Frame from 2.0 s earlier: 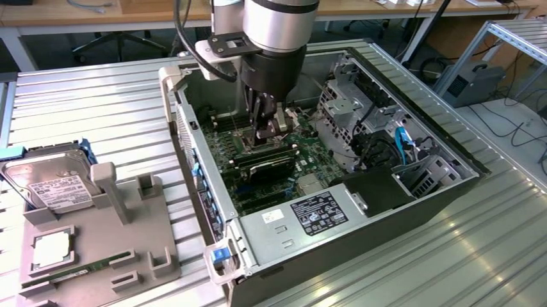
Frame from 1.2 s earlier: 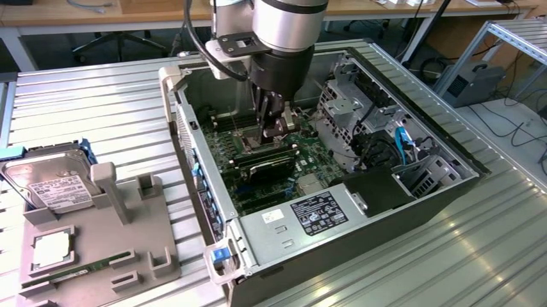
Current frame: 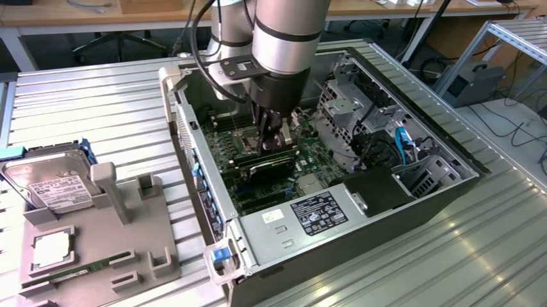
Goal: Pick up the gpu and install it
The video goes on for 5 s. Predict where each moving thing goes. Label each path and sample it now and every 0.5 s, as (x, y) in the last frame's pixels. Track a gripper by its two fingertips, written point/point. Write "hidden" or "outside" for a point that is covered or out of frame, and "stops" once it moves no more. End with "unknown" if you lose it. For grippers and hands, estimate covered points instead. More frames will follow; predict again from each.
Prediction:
gripper: (264, 149)/(264, 149) (264, 152)/(264, 152) (264, 153)/(264, 153) (263, 154)/(263, 155) (262, 155)/(262, 155) (259, 156)/(259, 156) stops

